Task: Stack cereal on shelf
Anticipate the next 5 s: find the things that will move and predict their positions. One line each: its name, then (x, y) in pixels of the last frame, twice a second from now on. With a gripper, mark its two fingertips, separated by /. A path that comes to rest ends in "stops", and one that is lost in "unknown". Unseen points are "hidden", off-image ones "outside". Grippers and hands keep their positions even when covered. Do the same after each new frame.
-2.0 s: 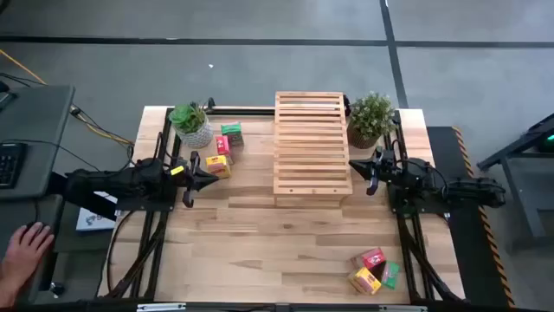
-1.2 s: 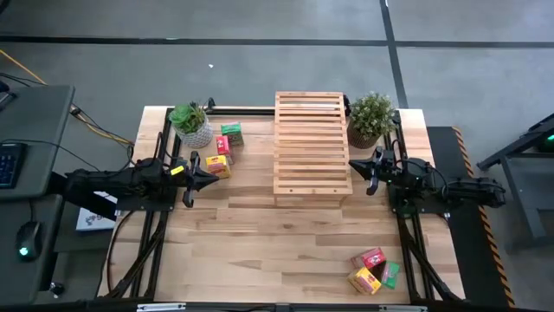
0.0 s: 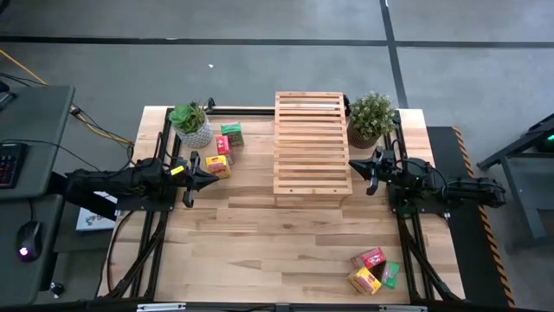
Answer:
robot's right gripper: (348, 162)/(348, 162) (348, 162)/(348, 162) (348, 162)/(348, 162) (348, 162)/(348, 162) (348, 162)/(348, 162) (348, 162)/(348, 162) (348, 162)/(348, 162) (348, 162)/(348, 162) (349, 162)/(349, 162) (378, 132)/(378, 132) (358, 157)/(356, 147)

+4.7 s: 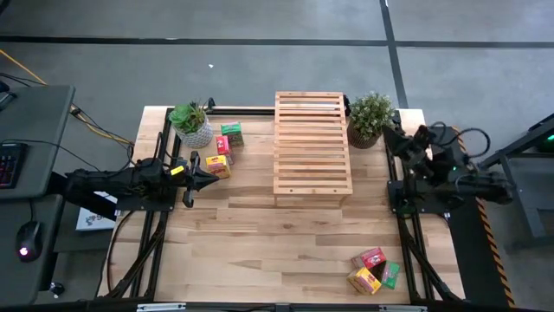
red cereal box: (369, 260) (369, 260) (369, 260) (369, 260) (369, 260) hidden hidden hidden hidden (362, 221) (347, 174)
robot's right gripper: (380, 127)/(379, 125) (370, 184)/(365, 173) (377, 236)/(372, 223) (381, 263)/(378, 245) (380, 267)/(373, 249) (378, 265)/(371, 247) (375, 268)/(368, 250) (373, 266)/(367, 249) (372, 260)/(369, 250) (369, 221)/(369, 210) (349, 170)/(356, 167)

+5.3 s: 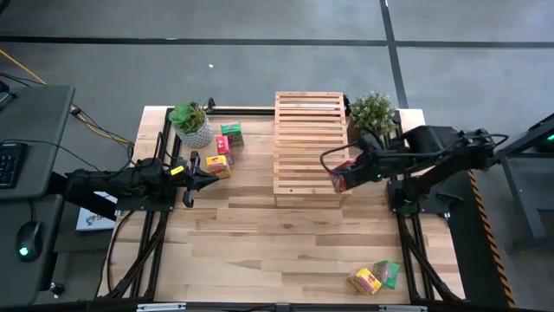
robot's right gripper: (348, 174)/(356, 172) (348, 173)/(357, 173) (347, 174)/(356, 174) (346, 175)/(358, 175) (344, 175)/(359, 175) (340, 181)/(355, 177) (337, 185)/(351, 181) (337, 192)/(349, 185) (350, 178)/(361, 172) (361, 168)/(374, 163) (368, 171)/(373, 168)

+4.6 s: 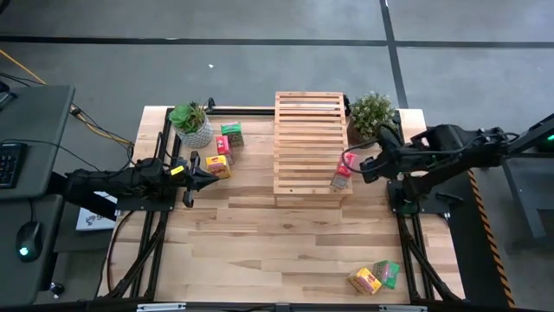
robot's left gripper: (219, 179)/(219, 179) (219, 179)/(219, 179) (219, 179)/(219, 179) (219, 179)/(219, 179) (219, 179)/(219, 179) (219, 178)/(219, 178) (201, 137)/(200, 138) (222, 136)/(232, 141) (213, 139)/(227, 139) (210, 139)/(225, 138) (215, 142)/(230, 141)
robot's right gripper: (361, 168)/(374, 163) (368, 170)/(369, 169) (353, 166)/(353, 166) (349, 161)/(349, 161) (362, 145)/(362, 145) (366, 129)/(368, 128) (365, 120)/(377, 117) stops

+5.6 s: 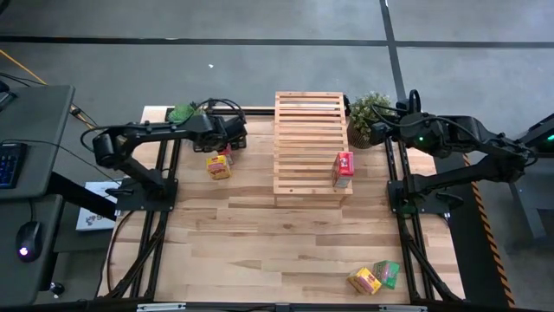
red cereal box: (224, 150) (224, 150) (225, 150) (241, 144) (282, 139) (305, 156) (310, 164) stops
robot's left gripper: (217, 146)/(232, 145) (217, 148)/(231, 147) (222, 147)/(228, 147) (233, 129)/(238, 129) (282, 135)/(282, 143) (305, 154)/(303, 163) (309, 158)/(307, 168) (309, 158)/(306, 168) (309, 156)/(306, 171) (310, 140)/(307, 159) (298, 150)/(298, 155)

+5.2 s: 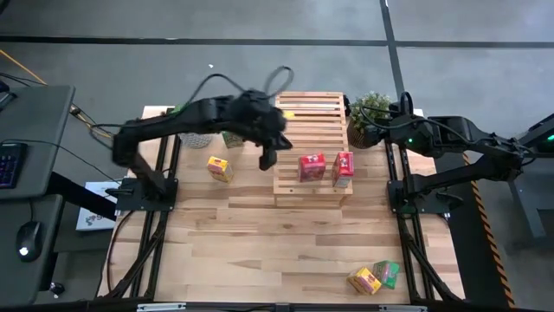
red cereal box: (312, 167) (312, 167) (312, 167) (313, 166) (315, 164) (316, 162) (321, 162) stops
robot's left gripper: (290, 144)/(290, 144) (287, 168)/(287, 168) (301, 184)/(301, 184) (301, 172)/(301, 172) (305, 156)/(305, 156) (302, 156)/(302, 156) (308, 158)/(308, 158) (311, 157)/(311, 157) (310, 157)/(310, 157) (310, 157)/(310, 157) (312, 163)/(312, 163)
robot's right gripper: (361, 123)/(373, 120) (361, 123)/(374, 119) (362, 122)/(375, 118) (362, 122)/(374, 118) (362, 122)/(374, 118) (362, 120)/(375, 117) (362, 120)/(375, 117) (362, 120)/(375, 117) (370, 143)/(380, 140) (369, 170)/(369, 170) (349, 175)/(349, 175)

